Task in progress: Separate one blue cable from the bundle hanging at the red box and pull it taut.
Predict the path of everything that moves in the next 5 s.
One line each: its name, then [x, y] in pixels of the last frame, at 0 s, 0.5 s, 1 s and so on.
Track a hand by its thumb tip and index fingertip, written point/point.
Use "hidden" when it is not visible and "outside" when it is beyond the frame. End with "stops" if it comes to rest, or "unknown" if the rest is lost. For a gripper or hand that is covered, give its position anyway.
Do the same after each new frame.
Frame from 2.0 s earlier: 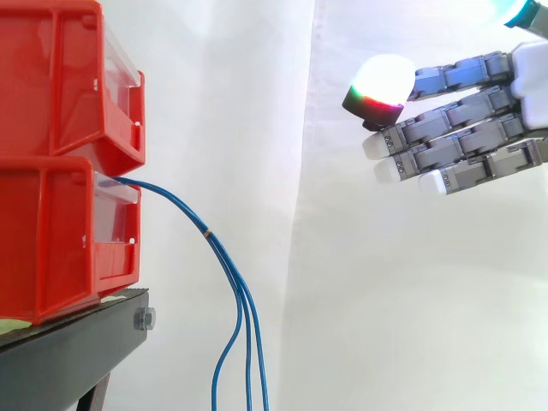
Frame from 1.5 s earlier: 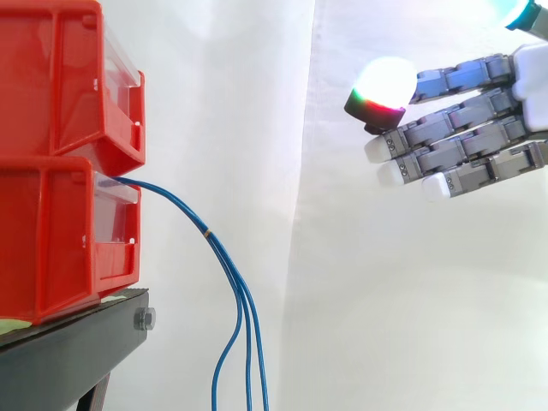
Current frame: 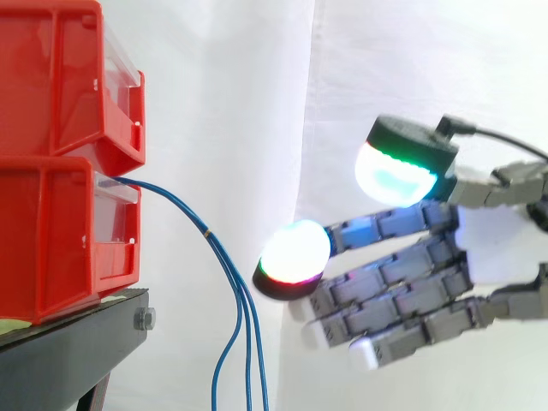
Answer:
blue cable: [224, 265] [224, 265] [224, 265] [224, 265] [224, 265] [226, 264] [231, 262] [235, 259] [256, 251] [273, 247] [280, 247]
blue cable: [230, 259] [230, 259] [230, 259] [230, 259] [230, 259] [231, 259] [236, 258] [241, 257] [263, 251] [279, 248] [283, 248]
blue cable: [226, 261] [226, 261] [226, 261] [226, 261] [226, 261] [228, 261] [233, 259] [238, 258] [259, 251] [276, 247] [281, 247]
five-fingered robot hand: [368, 171]/[277, 262] [338, 186]/[240, 276] [312, 202]/[207, 294] [288, 224]/[177, 318] [263, 229]/[145, 321] [261, 221]/[150, 310] [260, 213]/[166, 303] [259, 205]/[181, 297] [265, 206]/[207, 275] [269, 215]/[229, 261] [270, 219]/[239, 259]

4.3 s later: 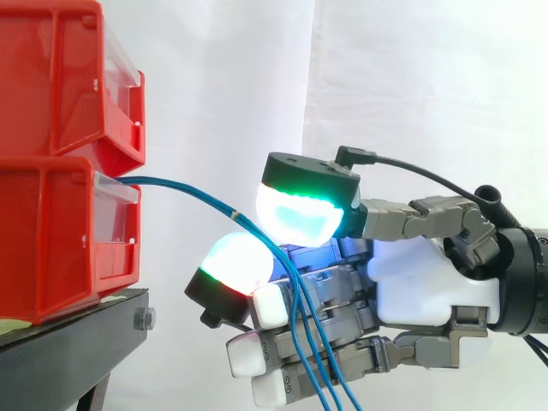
blue cable: [271, 247] [277, 247] [283, 245] [287, 241] [290, 238] [287, 233] [282, 236] stops
blue cable: [277, 248] [281, 248] [285, 247] [289, 242] [292, 239] [291, 236] [288, 239] [283, 238] stops
blue cable: [274, 247] [279, 247] [284, 245] [288, 240] [291, 236] [288, 232] [284, 234] stops
five-fingered robot hand: [269, 213]/[225, 262] [269, 217]/[235, 260] [275, 222]/[244, 257] [278, 215]/[251, 254] [276, 201]/[257, 250] [280, 188]/[256, 247] [270, 195]/[250, 250] [278, 175]/[248, 249] [283, 190]/[247, 249] [280, 173]/[247, 249] [269, 205]/[249, 249]

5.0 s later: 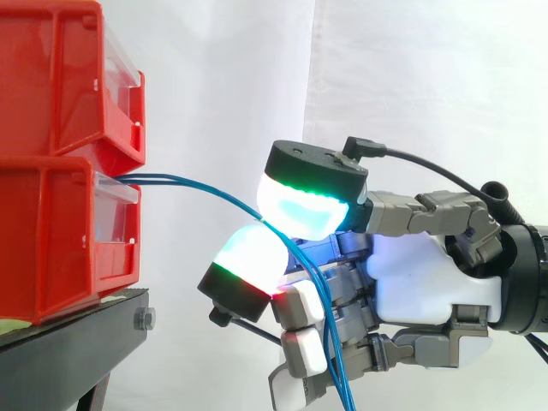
blue cable: [279, 237] [278, 238] [288, 234] [294, 232] [294, 233] [294, 233] [294, 230] [293, 228] [292, 230] [300, 223] [312, 207]
blue cable: [282, 239] [280, 240] [291, 237] [297, 236] [296, 236] [294, 236] [290, 240] [286, 244] [284, 244] [263, 248] [226, 259]
blue cable: [282, 236] [280, 237] [291, 236] [297, 234] [296, 234] [295, 234] [295, 231] [294, 229] [293, 230] [302, 225] [314, 209]
five-fingered robot hand: [269, 205]/[249, 249] [272, 212]/[249, 250] [269, 200]/[260, 247] [267, 194]/[266, 245] [270, 196]/[266, 246] [273, 197]/[266, 246] [294, 191]/[267, 243] [294, 184]/[265, 240] [263, 187]/[262, 242] [266, 168]/[259, 228] [263, 157]/[256, 203]

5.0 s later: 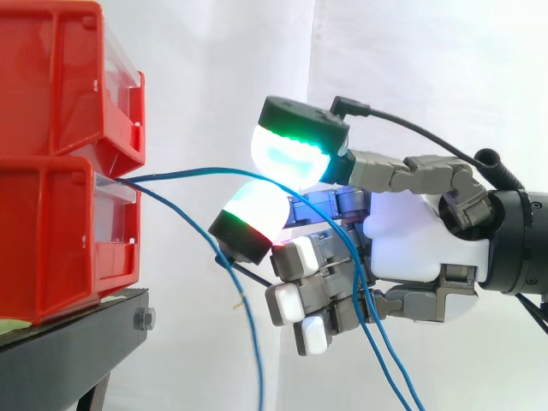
blue cable: [312, 207] [309, 209] [299, 228] [293, 234] [288, 240] [282, 245] [278, 247] [279, 245] [279, 243] [279, 239] [280, 237]
blue cable: [226, 259] [229, 259] [228, 260] [224, 262] [220, 264] [216, 266] [213, 268] stops
blue cable: [314, 209] [312, 211] [298, 228] [291, 233] [284, 238] [278, 246] [275, 251] [273, 251] [270, 255] [267, 253] [265, 252]
five-fingered robot hand: [263, 157]/[256, 203] [265, 136]/[255, 206] [254, 183]/[249, 227] [253, 190]/[248, 236] [252, 198]/[246, 245] [259, 213]/[246, 255] [266, 220]/[247, 260] [271, 223]/[246, 261] [278, 244]/[244, 259] [278, 250]/[240, 253] [275, 244]/[239, 249]

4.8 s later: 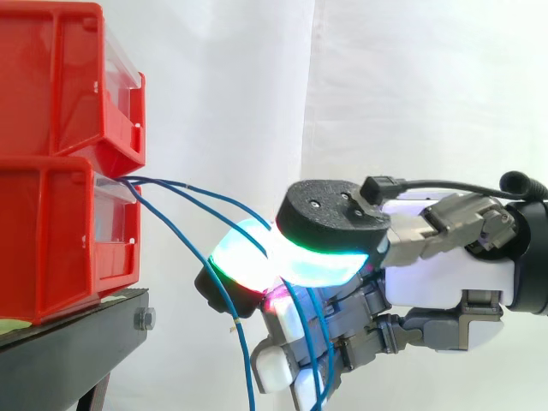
blue cable: [278, 237] [282, 237] [286, 237] [286, 241] [284, 243] [289, 248] [296, 256] [308, 242] [322, 228] [332, 236] [343, 236]
blue cable: [211, 272] [211, 272] [211, 272] [210, 273] [209, 273] [204, 274] [196, 278] stops
blue cable: [265, 253] [266, 251] [268, 250] [266, 252] [264, 253] [245, 261] [213, 273] [204, 276] stops
five-fingered robot hand: [277, 253]/[237, 250] [271, 232]/[242, 248] [264, 211]/[246, 246] [263, 208]/[249, 251] [264, 212]/[249, 254] [271, 218]/[260, 261] [284, 229]/[279, 271] [294, 217]/[294, 259] [309, 205]/[309, 247] [327, 215]/[324, 258] [336, 214]/[332, 257]

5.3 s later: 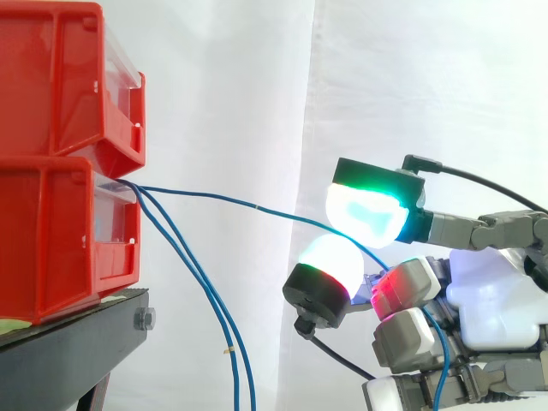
blue cable: [344, 236] [339, 245] [333, 250] [331, 245] [339, 247] [344, 252] stops
five-fingered robot hand: [337, 213]/[333, 256] [336, 226]/[334, 266] [335, 235]/[334, 272] [332, 229]/[330, 265] [331, 227]/[328, 263] [330, 229]/[328, 266] stops

